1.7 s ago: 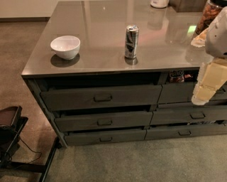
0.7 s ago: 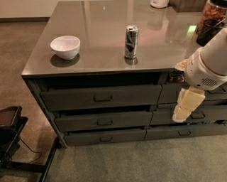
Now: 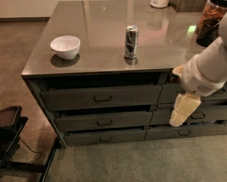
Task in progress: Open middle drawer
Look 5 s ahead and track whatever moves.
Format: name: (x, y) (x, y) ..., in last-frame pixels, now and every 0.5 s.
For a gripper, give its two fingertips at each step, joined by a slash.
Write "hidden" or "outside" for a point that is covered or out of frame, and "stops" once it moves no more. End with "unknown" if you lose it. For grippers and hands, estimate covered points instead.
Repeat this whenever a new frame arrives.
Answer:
robot gripper: (173, 72)/(174, 124) (154, 97)/(156, 141) (147, 107)/(148, 148) (145, 110)/(144, 150) (143, 113)/(140, 152) (142, 113)/(139, 150) (143, 113)/(139, 150) (142, 112)/(139, 148) (140, 108)/(136, 143) (138, 107)/(134, 140) (136, 106)/(132, 139)

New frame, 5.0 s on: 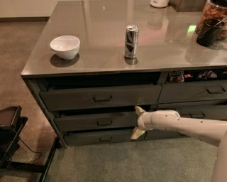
robot gripper: (136, 106)/(132, 139) (133, 107)/(130, 136) (130, 107)/(127, 134) (127, 108)/(125, 134) (128, 108)/(128, 138) (127, 109)/(127, 135) (127, 111)/(126, 129) (126, 113)/(125, 125) (126, 114)/(125, 126) (126, 115)/(126, 127) (126, 116)/(126, 131)

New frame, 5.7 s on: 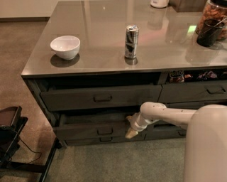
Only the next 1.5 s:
dark gray drawer: (104, 126) (104, 129) (104, 131) (104, 132)
robot gripper: (127, 118)/(127, 138) (128, 121)/(131, 149) (128, 124)/(134, 155) (128, 124)/(133, 156)

